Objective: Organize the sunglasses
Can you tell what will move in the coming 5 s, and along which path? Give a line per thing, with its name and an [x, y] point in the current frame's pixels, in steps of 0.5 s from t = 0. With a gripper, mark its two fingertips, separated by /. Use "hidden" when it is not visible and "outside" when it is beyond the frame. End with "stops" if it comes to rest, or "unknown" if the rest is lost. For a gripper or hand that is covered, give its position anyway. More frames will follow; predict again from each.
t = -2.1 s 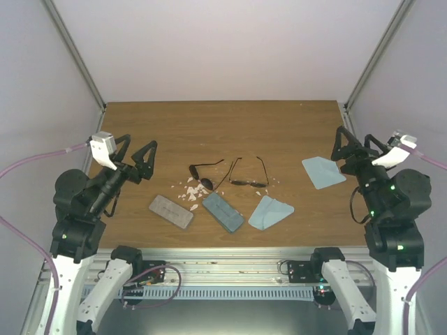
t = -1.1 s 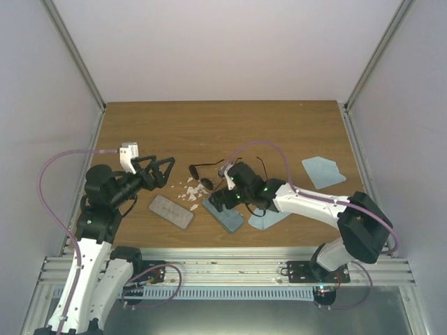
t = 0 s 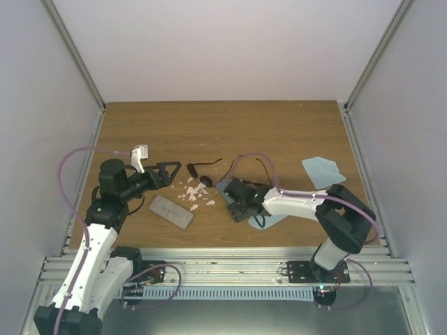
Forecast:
blue-grey glasses case with green lining: [234, 198] [231, 173] [227, 150] [219, 150] [211, 150] [213, 148] [214, 147] [221, 148] [238, 151] [243, 176] [230, 177]
round-lens sunglasses: [206, 172] [206, 173] [207, 173] [207, 173] [207, 173] [207, 173] [207, 173] [207, 173] [207, 173] [204, 171] [199, 167]
narrow dark-framed sunglasses: [251, 174] [263, 171] [275, 167] stops
robot's left gripper: [164, 167]/[180, 163] [175, 172]/[187, 167] [197, 167]/[205, 164] [210, 153]/[213, 154] [214, 150]/[215, 152] [215, 149]/[216, 154] [215, 150]/[216, 158] [201, 150]/[208, 160] [193, 156]/[207, 165] [196, 166]/[210, 172] [196, 167]/[210, 172]
robot's right gripper: [234, 212]/[249, 203] [250, 189]/[266, 185] [224, 167]/[235, 163] [215, 167]/[216, 165] [216, 167]/[215, 166] [227, 158]/[222, 160] [231, 149]/[226, 154] [234, 144]/[229, 151] [244, 146]/[250, 151] [249, 186]/[260, 189] [234, 179]/[243, 181]

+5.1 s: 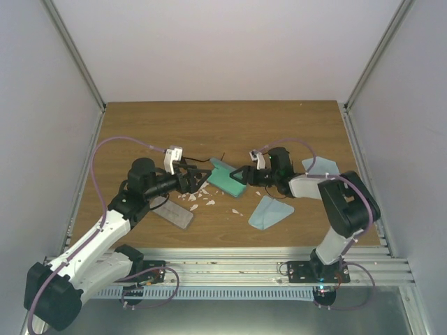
light blue cleaning cloth: [270, 212] [270, 212] [270, 212] [270, 212] [270, 212] [270, 212] [268, 212] [265, 212] [258, 213] [250, 214] [245, 215]
robot's left gripper: [196, 167]/[210, 172] [195, 170]/[210, 174] [193, 172]/[209, 175] [184, 179]/[202, 177] [184, 179]/[201, 176] [188, 180]/[204, 177] [198, 186]/[213, 185] [197, 186]/[212, 184] [197, 190]/[212, 188] [211, 200]/[218, 199] [241, 200]/[245, 200]
robot's right gripper: [231, 176]/[239, 177] [228, 176]/[239, 178] [233, 170]/[250, 169] [215, 200]/[230, 194] [220, 199]/[233, 196] [237, 195]/[250, 194] [247, 221]/[257, 219] [251, 221]/[251, 221] [229, 223]/[231, 222] [249, 217]/[255, 217] [265, 219]/[269, 219]

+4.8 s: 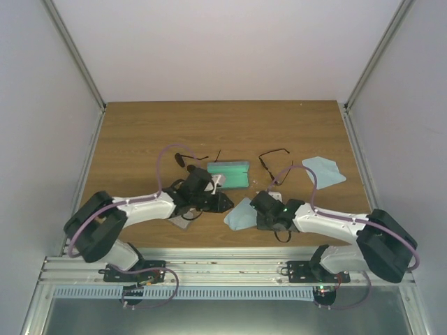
light blue cleaning cloth: [245, 215] [244, 214] [240, 212] [237, 213] [235, 214] [235, 214] [236, 215] stops
robot's left gripper: [229, 205]/[233, 205] [248, 204]/[251, 205] [238, 198]/[240, 199] [225, 202]/[227, 202] [222, 216]/[225, 215] [224, 216]/[226, 215] [223, 217]/[225, 216] [224, 217]/[226, 216] [229, 214]/[231, 213] stops
robot's right gripper: [264, 221]/[268, 221] [266, 217]/[270, 217] [263, 216]/[268, 216] [251, 213]/[260, 212] [235, 212]/[243, 210] [230, 212]/[237, 210] [238, 214]/[239, 213] [240, 213]/[241, 213] [242, 216]/[243, 215] [244, 216]/[244, 215] [253, 220]/[253, 220]

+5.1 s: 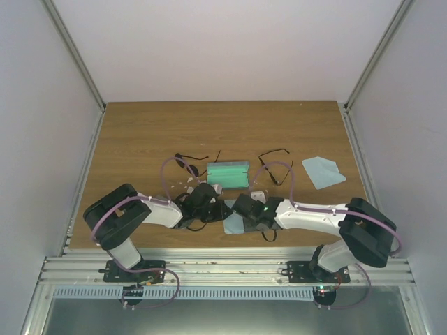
robot's left gripper: [229, 212]/[231, 211] [225, 211]/[230, 210] [229, 221]/[232, 220] [225, 229]/[228, 228] [225, 230]/[228, 229] [228, 233]/[231, 232] [219, 234]/[225, 233] [217, 209]/[227, 208] [219, 204]/[227, 204] [222, 203]/[227, 203] [224, 203]/[225, 203]
robot's right gripper: [255, 221]/[255, 221] [258, 225]/[262, 225] [251, 219]/[257, 218] [250, 226]/[254, 225] [250, 228]/[254, 227] [250, 228]/[254, 227] [251, 224]/[258, 223] [256, 205]/[265, 205] [253, 204]/[258, 204] [252, 203]/[255, 203] [254, 203]/[254, 203]

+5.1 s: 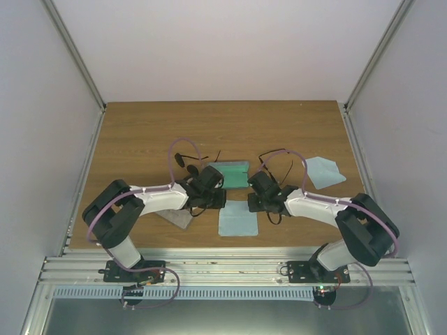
robot's left gripper: [224, 202]/[224, 202] [223, 202]/[223, 202] [223, 204]/[223, 204] [222, 205]/[223, 205] [223, 204]/[223, 204] [225, 201]/[225, 201] [222, 209]/[222, 209] [222, 212]/[222, 212] [222, 215]/[222, 215] [222, 218]/[222, 218] [221, 221]/[229, 222]
robot's right gripper: [254, 201]/[254, 201] [251, 200]/[257, 200] [250, 200]/[252, 199] [247, 200]/[250, 200] [251, 200]/[251, 200] [252, 203]/[252, 203] [253, 210]/[253, 210] [252, 212]/[252, 212] [252, 216]/[252, 216] [253, 219]/[253, 219] [248, 226]/[252, 225]

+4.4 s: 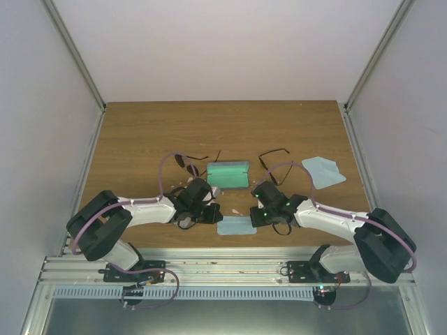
robot's left gripper: [221, 218]/[222, 218] [220, 220]/[228, 220] [219, 223]/[226, 224] [225, 221]/[227, 221] [221, 220]/[224, 219] [223, 218]/[225, 218] [219, 216]/[221, 216] [211, 218]/[220, 218] [213, 225]/[222, 224] [217, 225]/[223, 224] [220, 225]/[224, 224]
robot's right gripper: [253, 218]/[253, 218] [249, 224]/[252, 223] [247, 226]/[253, 225] [241, 217]/[243, 217] [257, 214]/[263, 214] [239, 219]/[244, 218] [253, 216]/[258, 216] [253, 218]/[263, 217] [251, 223]/[255, 223] [250, 223]/[250, 223] [248, 223]/[248, 223]

